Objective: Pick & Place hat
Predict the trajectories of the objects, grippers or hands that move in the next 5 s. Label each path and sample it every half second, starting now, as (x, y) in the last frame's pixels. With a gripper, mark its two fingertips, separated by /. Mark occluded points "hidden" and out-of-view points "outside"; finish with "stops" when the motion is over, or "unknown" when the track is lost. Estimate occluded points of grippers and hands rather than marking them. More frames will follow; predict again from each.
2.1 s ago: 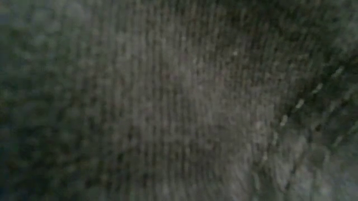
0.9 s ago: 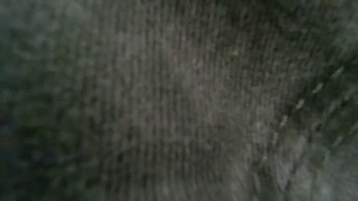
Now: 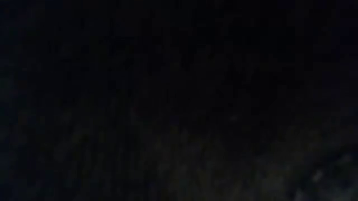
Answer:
dark olive baseball cap: (179, 106) (176, 100) (191, 62) (207, 23) (210, 3) (198, 0) (188, 1) (178, 1) (149, 9) (131, 27) (122, 57)
left gripper: outside outside outside outside outside outside outside outside outside (106, 20)/(110, 18) (102, 49)/(106, 47)

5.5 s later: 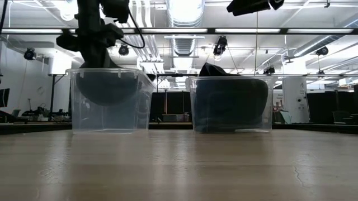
dark olive baseball cap: (113, 84) (117, 89) (120, 111) stops
clear plastic bin: (111, 100) (118, 100) stops
left gripper: (97, 75)/(101, 74) (100, 75)/(104, 74) (96, 66)/(107, 58) (112, 46)/(117, 39) (128, 27)/(127, 19) (144, 7)/(138, 0) outside outside (152, 0)/(145, 0) outside outside

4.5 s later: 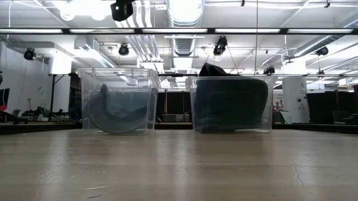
dark olive baseball cap: hidden (338, 57) hidden hidden hidden (229, 0) hidden (218, 1) (189, 7) (144, 31) (133, 52)
left gripper: outside outside outside outside outside outside outside outside outside (125, 19)/(129, 17) (119, 37)/(122, 35)

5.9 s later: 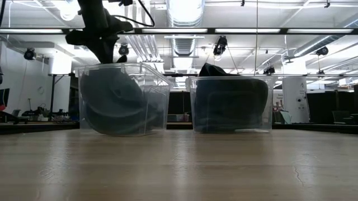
left gripper: (108, 70)/(111, 68) (116, 53)/(123, 49) outside outside (60, 16)/(84, 1) (35, 26)/(62, 11) (36, 38)/(63, 28) (63, 34)/(66, 32) stops
right gripper: outside outside outside outside (290, 18)/(319, 7) (293, 33)/(322, 23) (297, 49)/(324, 40) (290, 56)/(293, 54) stops

